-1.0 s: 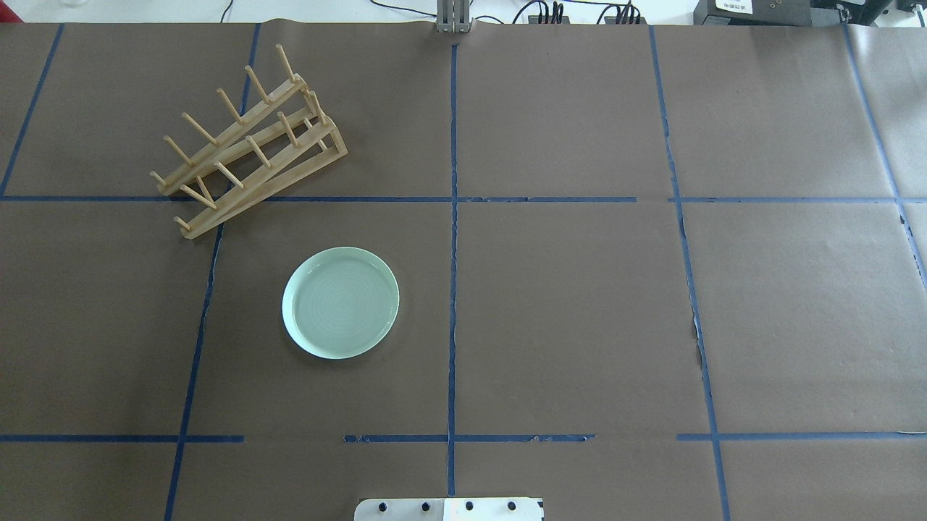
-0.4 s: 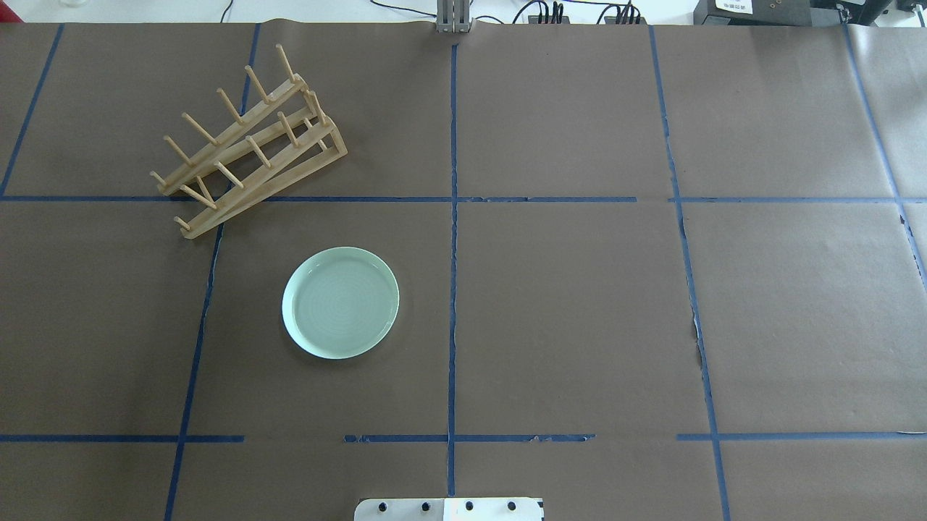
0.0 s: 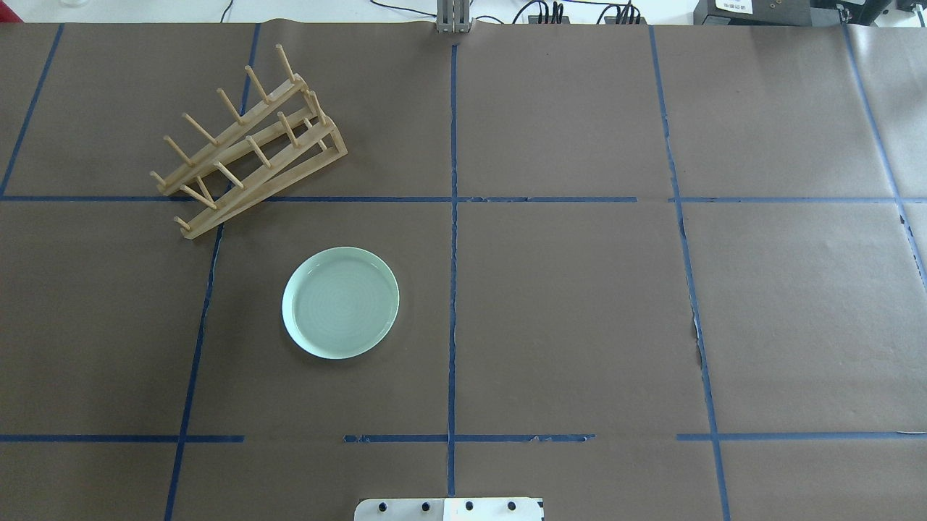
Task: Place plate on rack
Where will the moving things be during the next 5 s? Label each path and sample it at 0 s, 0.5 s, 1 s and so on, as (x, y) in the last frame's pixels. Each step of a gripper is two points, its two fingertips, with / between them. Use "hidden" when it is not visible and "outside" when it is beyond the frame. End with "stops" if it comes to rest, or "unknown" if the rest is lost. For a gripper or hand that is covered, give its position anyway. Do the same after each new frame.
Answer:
pale green plate: (340, 302) (340, 302) (340, 302) (340, 302) (340, 302) (340, 302) (340, 302) (347, 292) (360, 270) (377, 201) (342, 69)
robot's left gripper: outside outside (18, 135)/(85, 127) (219, 168)/(280, 151) (339, 229)/(392, 210) (371, 267)/(419, 251) (375, 278)/(408, 267) (387, 277)/(400, 273) (398, 263)/(399, 262) (412, 161)/(414, 160) outside

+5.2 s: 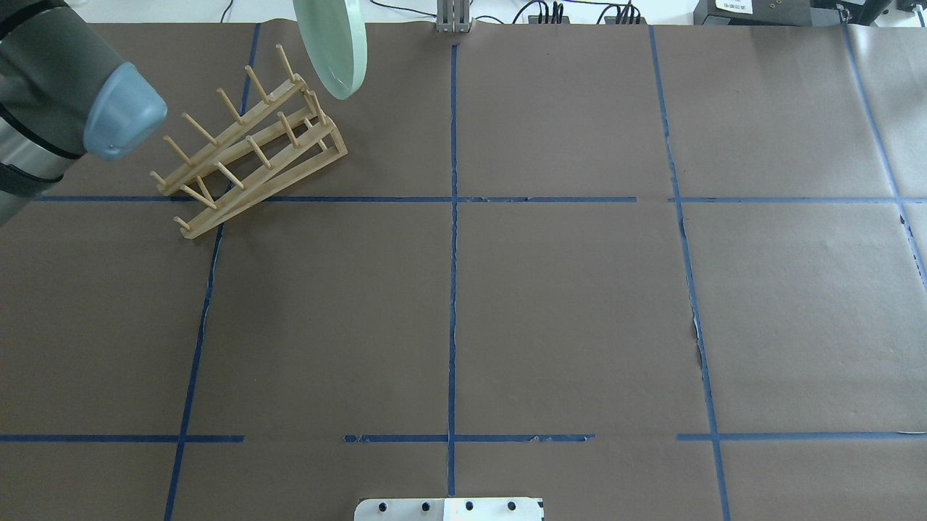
pale green plate: (330, 28) (274, 5) (258, 10) (267, 32) (276, 66) (281, 74) (285, 80) stops
robot's left gripper: outside outside outside outside (264, 25)/(264, 23) (274, 50)/(275, 48) (245, 65)/(260, 19) (119, 117)/(145, 83) outside/(25, 151) outside outside

